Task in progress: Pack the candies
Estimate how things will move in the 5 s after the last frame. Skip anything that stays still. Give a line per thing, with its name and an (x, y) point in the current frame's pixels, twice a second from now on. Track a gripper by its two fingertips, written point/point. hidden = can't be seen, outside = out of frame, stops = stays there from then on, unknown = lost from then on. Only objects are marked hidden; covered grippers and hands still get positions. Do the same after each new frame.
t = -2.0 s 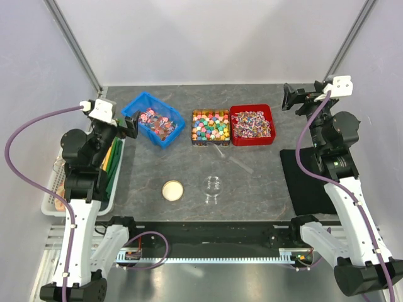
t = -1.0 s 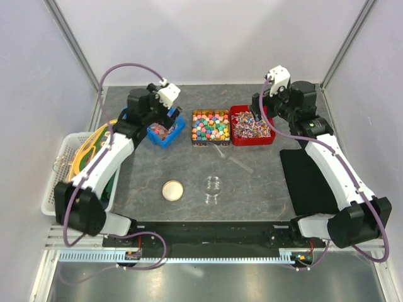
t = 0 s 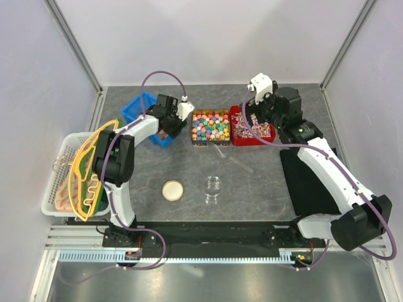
blue candy bin: (153, 119) (140, 115) (129, 108) (124, 106) stops
clear plastic scoop: (229, 157) (229, 157) (229, 157) (229, 157) (229, 157) (229, 157) (229, 157) (232, 153) (236, 136) (239, 121) (237, 123)
robot's left gripper: (170, 125)/(178, 134) (163, 117)/(168, 121) (144, 100)/(157, 110) (164, 96)/(178, 108) (181, 115)/(193, 128) (177, 124)/(189, 138) (184, 146)/(194, 160) (189, 154)/(197, 169) (192, 158)/(199, 173) (193, 120)/(202, 138) (194, 111)/(201, 120)
robot's right gripper: (243, 112)/(262, 98) (243, 112)/(262, 98) (242, 112)/(261, 99) (241, 114)/(260, 100) (239, 138)/(248, 126) (237, 163)/(241, 152) (233, 165)/(237, 156) (236, 159)/(238, 156) (242, 143)/(244, 139) (244, 126)/(248, 122) (250, 127)/(253, 123)

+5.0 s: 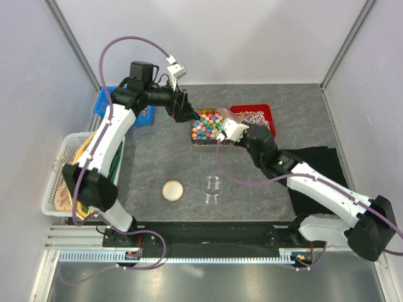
clear plastic scoop: (237, 123) (237, 124) (223, 133) (222, 128) (220, 126) (217, 125) (217, 123) (216, 121) (215, 127) (214, 131) (215, 137)
robot's left gripper: (192, 106)/(200, 117) (197, 115)/(204, 121) (199, 116)/(205, 120) (198, 118)/(204, 122) (200, 122)/(203, 124) (201, 123)/(201, 123) (202, 125)/(202, 125) (201, 119)/(201, 119) (197, 123)/(197, 123) (195, 125)/(195, 125) (195, 130)/(195, 130)
robot's right gripper: (251, 128)/(254, 124) (248, 124)/(249, 122) (231, 129)/(230, 126) (230, 126)/(229, 124) (226, 123)/(226, 121) (224, 121)/(224, 118) (223, 127)/(225, 116) (218, 129)/(228, 109) (225, 139)/(234, 116) (220, 145)/(227, 122) (214, 141)/(221, 121)

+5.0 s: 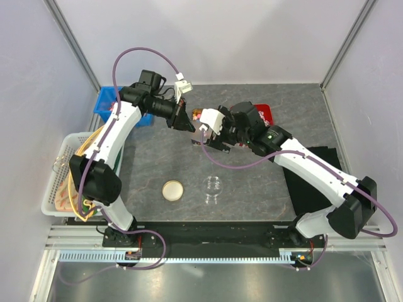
robot's right gripper: (214, 141)/(221, 120) (211, 143)/(216, 128) (213, 145)/(218, 131) (214, 146)/(217, 134) (213, 147)/(216, 136) (212, 143)/(214, 135) (213, 143)/(214, 136) (210, 147)/(219, 125) (211, 147)/(217, 132) (211, 145)/(215, 136) (212, 145)/(215, 139)

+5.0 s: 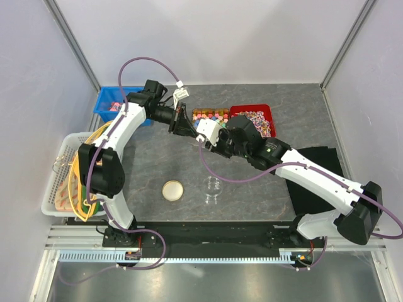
square tin of colorful star candies: (211, 127) (211, 127) (211, 127) (211, 127) (211, 127) (210, 127) (207, 127) (204, 129) (203, 129) (202, 131) (199, 130)
clear plastic scoop: (215, 141) (215, 140) (219, 115) (223, 111) (225, 108) (226, 106) (226, 106) (226, 107) (226, 108) (225, 114) (219, 123)
robot's left gripper: (199, 137)/(199, 137) (198, 133)/(197, 140) (185, 130)/(186, 134) (177, 123)/(188, 125) (185, 115)/(200, 118) (186, 122)/(193, 123) (188, 125)/(193, 125) (188, 124)/(189, 124) (186, 125)/(189, 126) (188, 125)/(188, 125) (187, 120)/(187, 120)
robot's right gripper: (212, 145)/(215, 139) (211, 141)/(213, 135) (225, 120)/(229, 114) (228, 117)/(233, 112) (231, 114)/(235, 110) (232, 113)/(237, 108) (232, 113)/(237, 109) (232, 114)/(237, 109) (232, 115)/(237, 110) (232, 120)/(235, 115) (230, 123)/(231, 118)

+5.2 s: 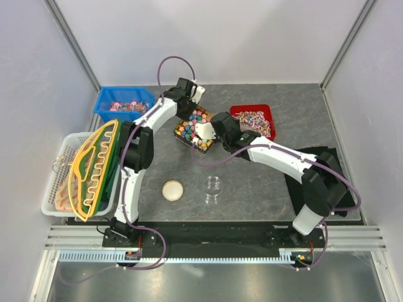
square tin of colorful star candies: (198, 130) (197, 130) (198, 132) (198, 135) (196, 137) (198, 138) (199, 139) (198, 140) stops
clear plastic scoop: (217, 125) (213, 128) (209, 130) (207, 131) (204, 134) (202, 136) (200, 138) (199, 139) stops
robot's left gripper: (187, 119)/(187, 119) (187, 116)/(187, 116) (189, 119)/(189, 119) (191, 123)/(191, 123) (190, 126)/(190, 126) (195, 123)/(195, 123) (193, 124)/(193, 124) (190, 128)/(190, 128) (189, 130)/(189, 130) stops
robot's right gripper: (232, 125)/(232, 120) (225, 122)/(222, 117) (225, 125)/(221, 120) (225, 127)/(221, 123) (224, 133)/(221, 128) (222, 141)/(219, 137) (217, 146)/(215, 141) (213, 149)/(212, 144) (206, 150)/(206, 145) (209, 148)/(209, 143) (209, 149)/(211, 144)

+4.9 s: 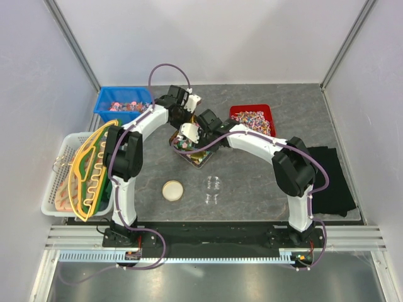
square tin of colorful star candies: (196, 141) (194, 141) (192, 141) (191, 141) (192, 142) (192, 142) (192, 142) (191, 141) (189, 140) (188, 138) (186, 137)
clear plastic scoop: (196, 140) (209, 144) (222, 149) (229, 168) (229, 180) (225, 183) (223, 185) (220, 176) (216, 155) (212, 135) (207, 133)
robot's left gripper: (185, 129)/(185, 129) (184, 130)/(184, 130) (181, 131)/(181, 131) (180, 132)/(180, 132) (181, 133)/(181, 133) (181, 133)/(181, 133) (180, 133)/(180, 133) (179, 133)/(179, 133) (179, 130)/(179, 130) (179, 128)/(179, 128) (175, 126)/(175, 126)
robot's right gripper: (208, 149)/(209, 144) (214, 149)/(216, 144) (227, 156)/(228, 150) (246, 173)/(246, 167) (247, 179)/(246, 173) (246, 179)/(244, 173) (244, 177)/(242, 171) (242, 176)/(240, 170) (232, 157)/(231, 151) (224, 130)/(223, 124) (224, 125)/(221, 120)

